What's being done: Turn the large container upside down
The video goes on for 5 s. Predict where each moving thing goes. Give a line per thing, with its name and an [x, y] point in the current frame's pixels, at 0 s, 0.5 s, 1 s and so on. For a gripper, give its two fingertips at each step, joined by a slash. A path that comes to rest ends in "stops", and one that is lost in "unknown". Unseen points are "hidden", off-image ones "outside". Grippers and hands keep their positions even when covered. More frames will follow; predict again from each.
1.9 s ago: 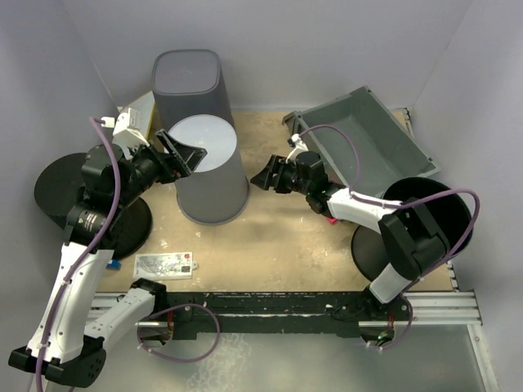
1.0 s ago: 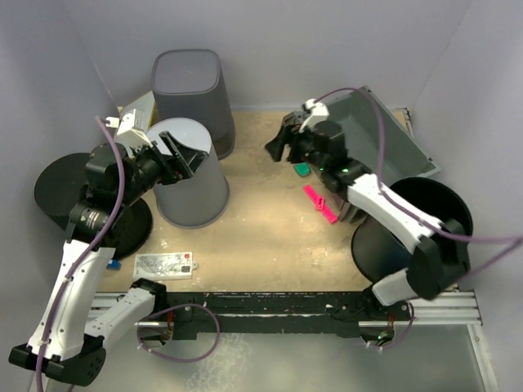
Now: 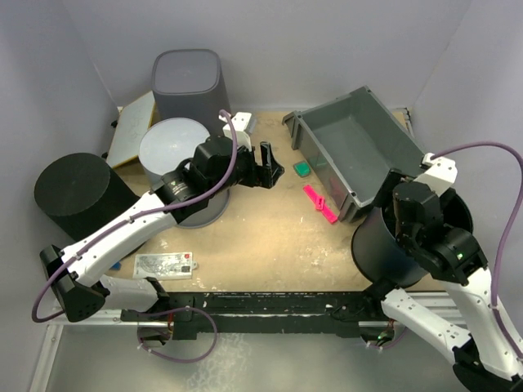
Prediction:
large dark blue round bin: [412, 232] [412, 232] [411, 226] [400, 205] [368, 172] [327, 148] [277, 165] [273, 184] [281, 189] stops
robot's left gripper: [258, 163]/[282, 169] [260, 168]/[284, 173] [261, 167]/[285, 171] [255, 166]/[279, 167] [237, 157]/[261, 154] [220, 162]/[241, 158] [216, 165]/[237, 160] [212, 169]/[233, 164] [220, 195]/[240, 187] [223, 217]/[238, 207] [232, 225]/[240, 217]
robot's right gripper: [384, 185]/[417, 196] [371, 200]/[390, 206] [389, 199]/[389, 199] [408, 174]/[408, 174] [353, 140]/[353, 140] [300, 122]/[300, 122] [280, 121]/[280, 121] [276, 140]/[276, 140] [280, 147]/[280, 147] [293, 147]/[293, 147] [293, 148]/[293, 148]

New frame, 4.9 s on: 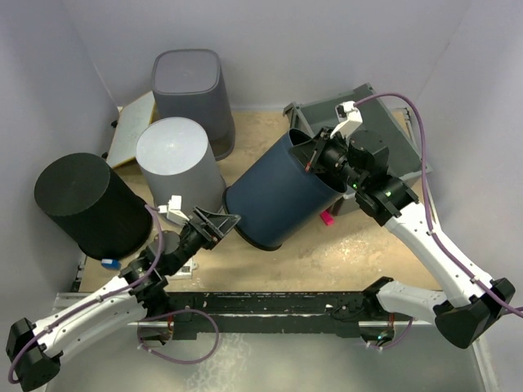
large dark blue round bin: [284, 189] [284, 189] [285, 189] [280, 211] [266, 210] [256, 211] [259, 212] [259, 212] [257, 217] stops
robot's left gripper: [231, 224]/[239, 216] [238, 224]/[242, 220] [239, 220]/[240, 220] [238, 203]/[239, 202] [247, 180]/[249, 180] [267, 169]/[268, 169] [296, 197]/[297, 198] [294, 205]/[295, 206] [284, 215]/[296, 226] [277, 202]/[295, 216] [273, 194]/[293, 207]
robot's right gripper: [293, 148]/[293, 148] [293, 148]/[293, 148] [302, 147]/[302, 147] [316, 171]/[339, 169] [313, 184]/[332, 181] [300, 207]/[314, 207] [303, 218]/[320, 219] [322, 196]/[345, 196] [327, 173]/[353, 172] [320, 163]/[344, 161] [322, 167]/[323, 167]

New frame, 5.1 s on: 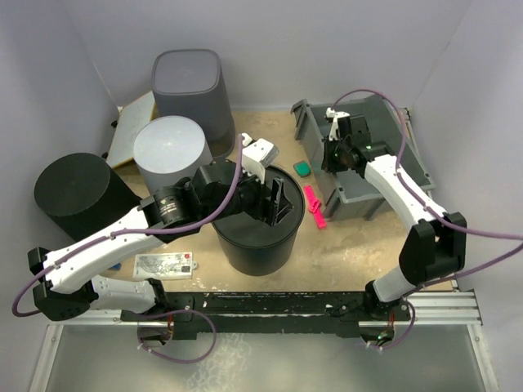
gray rectangular crate: [361, 158] [358, 158] [350, 155] [334, 147] [342, 146] [356, 148] stops
pink plastic clip: [315, 207] [315, 207] [314, 207] [309, 207] [301, 207] stops
robot's left gripper: [274, 192]/[294, 205] [274, 180]/[296, 191] [269, 178]/[291, 188] [271, 177]/[293, 188] [274, 178]/[296, 188] [277, 180]/[298, 191] [304, 158]/[328, 167] [313, 158]/[335, 162] [318, 162]/[339, 167] [325, 157]/[338, 157] [341, 143]/[342, 143]
robot's right gripper: [324, 166]/[326, 166] [336, 155]/[338, 155] [333, 140]/[335, 141] [335, 126]/[336, 128] [364, 135]/[364, 137] [383, 133]/[382, 149] [373, 115]/[392, 127] [385, 129]/[395, 131] [389, 132]/[395, 133] [388, 132]/[392, 133] [394, 133]/[398, 134]

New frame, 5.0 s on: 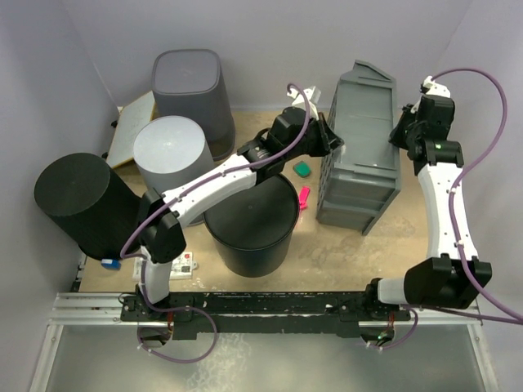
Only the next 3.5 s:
gray rectangular crate: [360, 149] [362, 149] [365, 148] [368, 151] [370, 158] [369, 162] [359, 162] [358, 162]
robot's left gripper: [342, 143]/[343, 143] [350, 138]/[354, 139] [333, 134]/[342, 135] [329, 142]/[340, 143] [348, 169]/[358, 171] [360, 185]/[370, 187] [294, 139]/[320, 143] [257, 138]/[285, 141]
robot's right gripper: [394, 133]/[398, 134] [400, 135]/[403, 137] [405, 136]/[408, 138] [414, 136]/[417, 138] [412, 155]/[415, 156] [399, 182]/[408, 188] [387, 139]/[410, 149] [333, 139]/[346, 131]

